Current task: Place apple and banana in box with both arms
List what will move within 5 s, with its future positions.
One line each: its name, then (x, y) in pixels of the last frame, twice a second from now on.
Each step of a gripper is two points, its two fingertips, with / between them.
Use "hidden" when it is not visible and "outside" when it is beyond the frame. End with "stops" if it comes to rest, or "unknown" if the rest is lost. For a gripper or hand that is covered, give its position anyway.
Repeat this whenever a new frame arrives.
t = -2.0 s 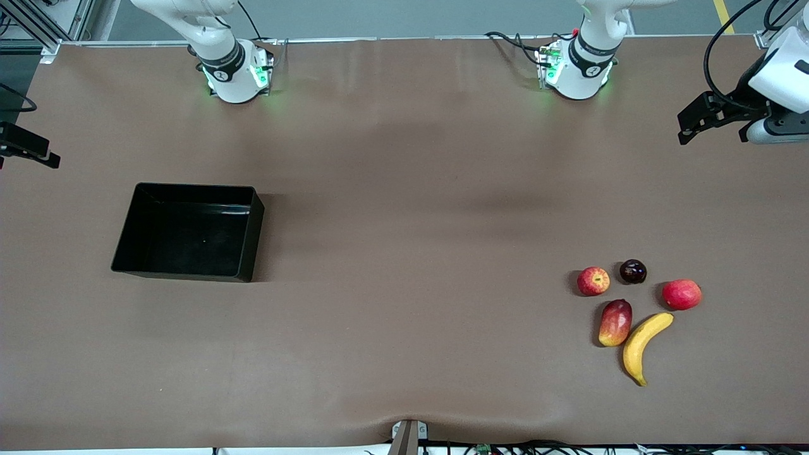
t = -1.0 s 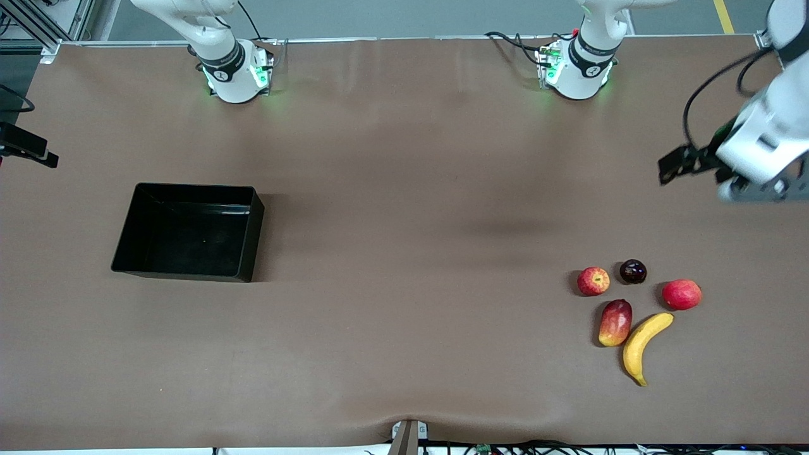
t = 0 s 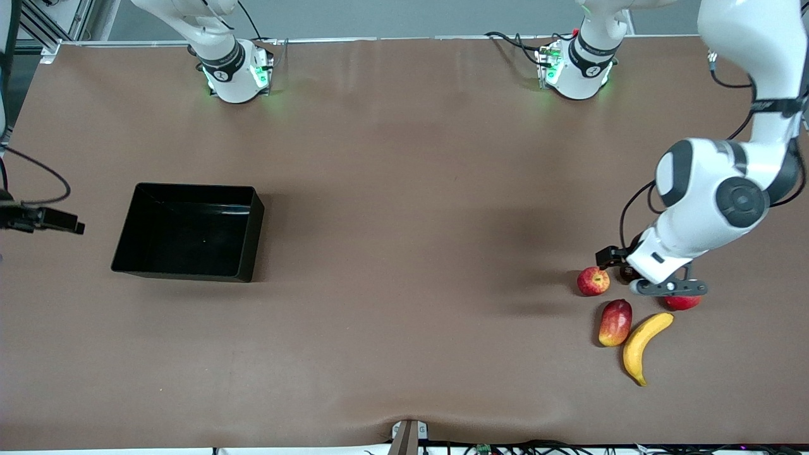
black box: (190, 231) (190, 231) (190, 231) (190, 228) (194, 223) (237, 214) (281, 205) (332, 204) (394, 216) (439, 224) (439, 224)
red-yellow apple: (594, 281) (594, 281) (594, 281) (594, 284) (592, 288) (587, 279) (581, 270) (569, 261) (548, 254) (527, 247) (507, 240)
robot's left gripper: (602, 267)/(641, 267) (586, 276)/(622, 277) (578, 281)/(612, 282) (582, 283)/(607, 283) (579, 289)/(604, 289) (580, 285)/(608, 286) (577, 273)/(606, 273) (552, 259)/(581, 259) (532, 253)/(561, 251) (516, 246)/(544, 244) (483, 233)/(510, 233)
robot's right gripper: (32, 228)/(79, 229) (61, 237)/(99, 241) (94, 233)/(127, 236) (117, 232)/(139, 231) (128, 230)/(130, 230) (129, 222)/(131, 221) (197, 210)/(199, 210) (271, 208)/(274, 207) (356, 214)/(358, 214) (376, 218)/(378, 218) (370, 225)/(390, 226)

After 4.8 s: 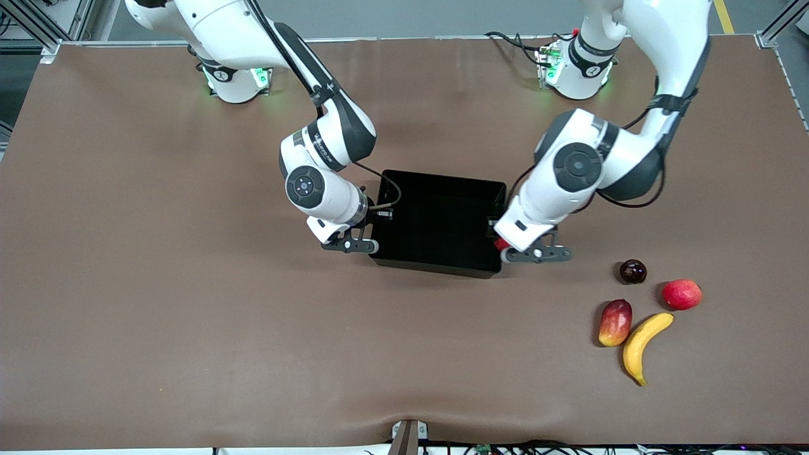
red-yellow apple: (507, 240) hidden hidden hidden hidden hidden (463, 216) stops
robot's left gripper: (494, 237)/(521, 236) (459, 220)/(485, 223) (454, 220)/(478, 223) (451, 215)/(475, 217) (449, 215)/(478, 216) (453, 219)/(487, 220) (497, 238)/(536, 238) (586, 265)/(626, 275) (644, 287)/(679, 310) (650, 309)/(680, 338) (640, 318)/(666, 344)
robot's right gripper: (373, 221)/(385, 221) (336, 230)/(372, 231) (236, 222)/(278, 230) (139, 206)/(184, 215) (64, 193)/(117, 198) (39, 184)/(88, 187) (18, 200)/(70, 201) (7, 185)/(61, 186) outside/(53, 170) stops

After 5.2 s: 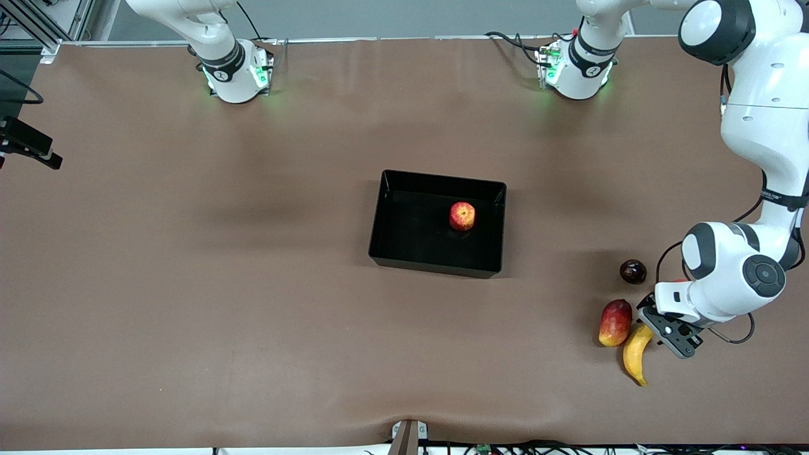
yellow banana: (642, 346) (644, 350) (654, 362) (621, 344) (588, 325) (540, 296) (467, 252) (427, 228) (412, 230) stops
robot's left gripper: (641, 321)/(661, 342) (642, 328)/(653, 339) (654, 340)/(666, 352) (647, 331)/(661, 343) (605, 309)/(619, 319) (527, 271)/(542, 276) (448, 230)/(463, 233) (414, 211)/(428, 214) (402, 214)/(414, 218) (407, 219)/(419, 223) (408, 219)/(421, 223)

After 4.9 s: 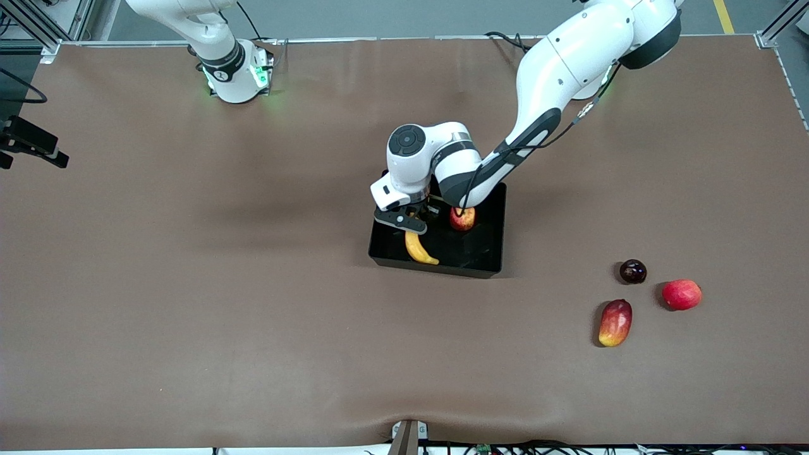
robot's left gripper: (408, 219)/(420, 222) (403, 229)/(435, 236) (458, 253)/(499, 255) (526, 259)/(572, 254) (568, 241)/(620, 234) (589, 224)/(644, 219) (611, 210)/(667, 206) (641, 172)/(697, 168) (662, 144)/(716, 141) stops

